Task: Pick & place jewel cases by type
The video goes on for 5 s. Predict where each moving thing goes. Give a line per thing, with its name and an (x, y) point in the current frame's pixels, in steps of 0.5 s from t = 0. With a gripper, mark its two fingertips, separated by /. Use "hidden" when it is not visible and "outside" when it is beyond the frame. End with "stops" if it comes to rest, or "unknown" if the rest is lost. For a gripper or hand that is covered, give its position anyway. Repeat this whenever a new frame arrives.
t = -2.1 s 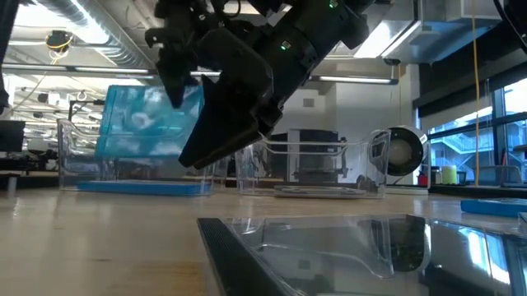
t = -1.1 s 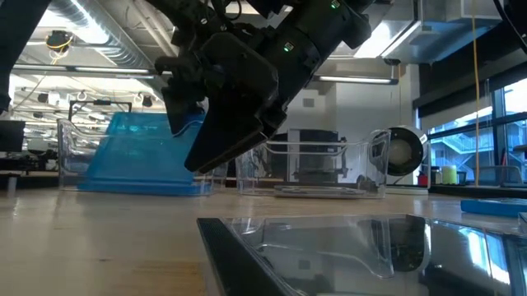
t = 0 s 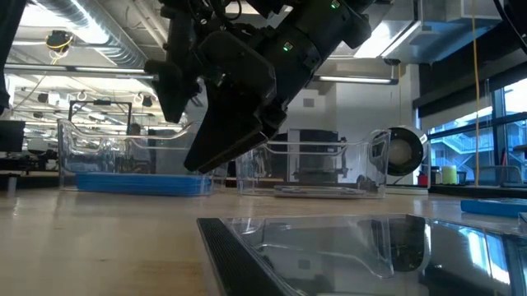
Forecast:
robot's left gripper: (175, 123)/(168, 122) (183, 79)/(183, 80) (198, 9)/(203, 4) (194, 15)/(197, 4) (171, 18)/outside (187, 47)/(178, 31) (194, 81)/(177, 62) (214, 113)/(196, 102) (218, 113)/(205, 104) (210, 114)/(189, 101) (205, 132)/(181, 122)
robot's right gripper: (183, 156)/(196, 160) (183, 156)/(196, 160) (188, 159)/(199, 162) (201, 170)/(209, 170) (225, 167)/(231, 161) (328, 147)/(323, 140) (408, 117)/(381, 119) outside outside outside outside

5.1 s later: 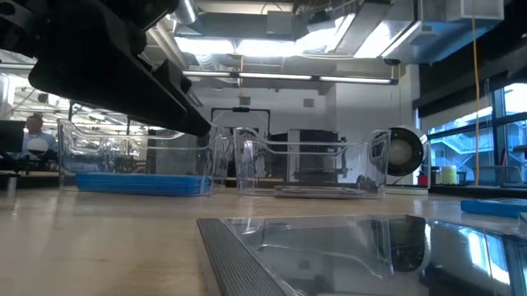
clear CD jewel case with black tray: (371, 259) (334, 257) (298, 255) (252, 251) (216, 247) (216, 247) (214, 247) (209, 247) (204, 246) (201, 245) (204, 242)
robot's left gripper: (206, 130)/(183, 119) (200, 135)/(174, 125) (168, 170)/(132, 171) (131, 198)/(85, 218) (72, 227)/outside (32, 218)/outside (60, 204)/outside (73, 207)/outside (112, 235)/(12, 279) (124, 236)/(50, 262) (113, 237)/(50, 242)
robot's right gripper: outside outside outside/(469, 249) (397, 249)/(379, 228) (370, 241)/(356, 223) (375, 244)/(356, 224) (375, 244)/(356, 224) (370, 242)/(352, 224) (363, 240)/(345, 222) (350, 234)/(331, 217) (353, 235)/(334, 218)

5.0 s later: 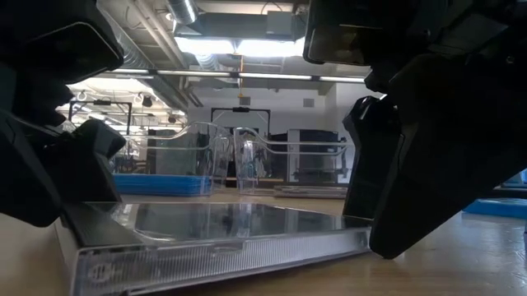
clear CD jewel case with black tray: (204, 242) (213, 217) (222, 192) (237, 159) (267, 115) (285, 104) (287, 107) (289, 110) (281, 108) (260, 106) (248, 106)
robot's left gripper: (113, 237)/(50, 242) (123, 216)/(74, 205) (137, 184)/(95, 151) (150, 156)/(117, 100) (165, 126)/(143, 49) (188, 95)/(174, 12) (219, 64)/outside (221, 61)/outside (244, 61)/outside (246, 36)/outside outside
robot's right gripper: (353, 235)/(334, 218) (353, 234)/(334, 218) (359, 236)/(334, 217) (368, 240)/(336, 220) (404, 250)/(348, 228) (410, 254)/(345, 228) (379, 237)/(315, 210) (382, 237)/(318, 209) (352, 225)/(309, 203) (337, 217)/(315, 206) (338, 207)/(318, 199)

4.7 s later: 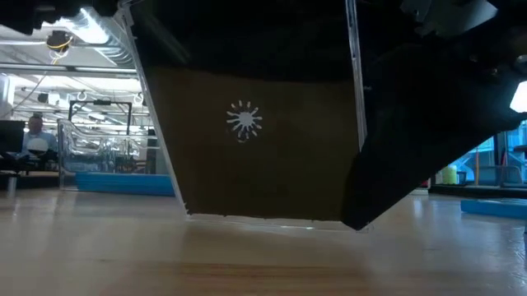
clear CD jewel case with black tray: (250, 105) (246, 107) (245, 108) (245, 108) (245, 109) (244, 113) (245, 113) (246, 101) (261, 54) (285, 27) (309, 31)
robot's left gripper: outside (201, 3)/outside (173, 34)/(123, 8) (172, 47)/(139, 30) (166, 23)/(152, 16) (165, 33)/(155, 30) (164, 32)/(157, 30) (167, 35)/(161, 34) outside outside outside
robot's right gripper: (337, 211)/(316, 202) (330, 206)/(314, 198) (327, 206)/(312, 199) (327, 206)/(312, 199) (328, 207)/(313, 199) (328, 207)/(313, 200) (332, 209)/(316, 201) (374, 133)/(353, 136) (390, 61)/(374, 69) (439, 86)/(423, 87) (428, 70)/(418, 71)

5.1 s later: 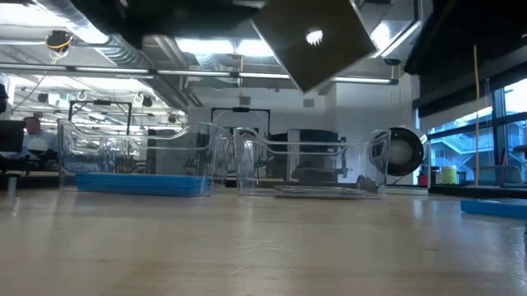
clear CD jewel case with black tray: (314, 31) (318, 89) (326, 122) (329, 129) (327, 132) stops
robot's left gripper: (259, 8)/(258, 8) (274, 73)/(273, 73) (279, 108)/(278, 108) (284, 117)/(283, 117) stops
robot's right gripper: (414, 66)/(407, 66) (409, 65)/(407, 66) (369, 48)/(374, 47) (349, 71)/(357, 67) (352, 80)/(360, 72) (376, 44)/(382, 41) (373, 69)/(375, 68) (358, 105)/(364, 98) (343, 109)/(348, 105) (341, 113)/(344, 111) (344, 114)/(346, 113)

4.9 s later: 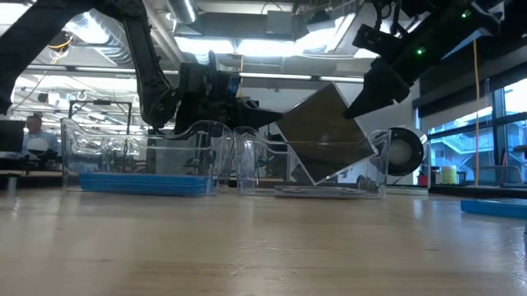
clear CD jewel case with black tray: (326, 134) (326, 135) (327, 135) (323, 138) (318, 142) (314, 146) (315, 151) (315, 173) (315, 186) stops
robot's left gripper: (282, 119)/(280, 119) (282, 119)/(281, 119) (283, 113)/(279, 112) (272, 58)/(267, 53) outside (225, 66)/(220, 61) (201, 88)/(195, 83) (191, 99)/(184, 92) (189, 102)/(182, 96) (192, 90)/(184, 81) (205, 69)/(194, 54)
robot's right gripper: (343, 114)/(345, 112) (345, 115)/(346, 114) (345, 115)/(346, 114) (341, 93)/(342, 92) (340, 94)/(341, 93) (323, 121)/(323, 118) (323, 134)/(323, 131) (324, 138)/(323, 133) (327, 117)/(327, 113) (398, 58)/(394, 64) outside

